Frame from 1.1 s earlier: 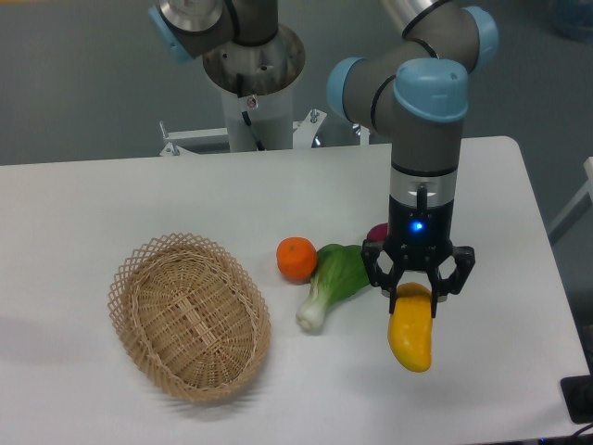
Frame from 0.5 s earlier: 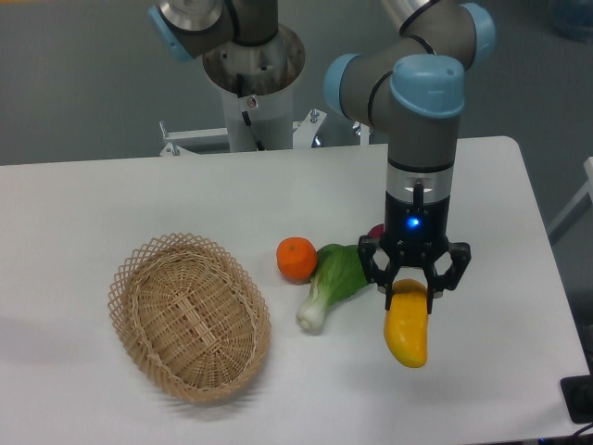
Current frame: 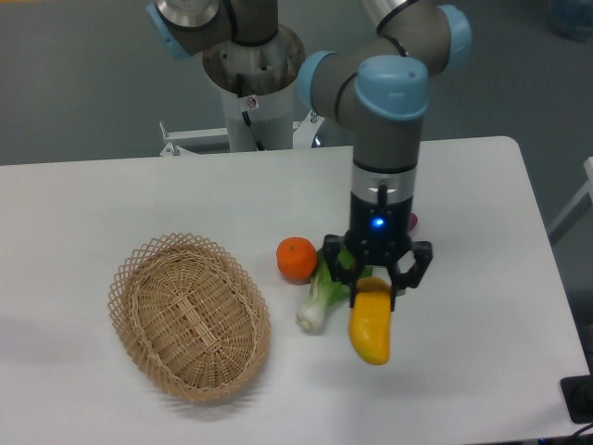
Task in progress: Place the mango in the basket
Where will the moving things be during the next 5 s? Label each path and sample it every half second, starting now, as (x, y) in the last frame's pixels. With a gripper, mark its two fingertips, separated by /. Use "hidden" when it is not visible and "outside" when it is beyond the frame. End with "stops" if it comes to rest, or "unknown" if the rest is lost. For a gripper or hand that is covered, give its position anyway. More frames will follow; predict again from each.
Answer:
yellow mango: (371, 321) (292, 338) (224, 339) (215, 336) (205, 333) stops
gripper: (385, 306)/(363, 304) (305, 325)/(284, 324) (240, 326)/(221, 323) (210, 324)/(194, 318) (221, 327)/(185, 314) (238, 326)/(190, 311) (328, 327)/(271, 318) (419, 291)/(358, 285) (462, 266)/(402, 257) stops

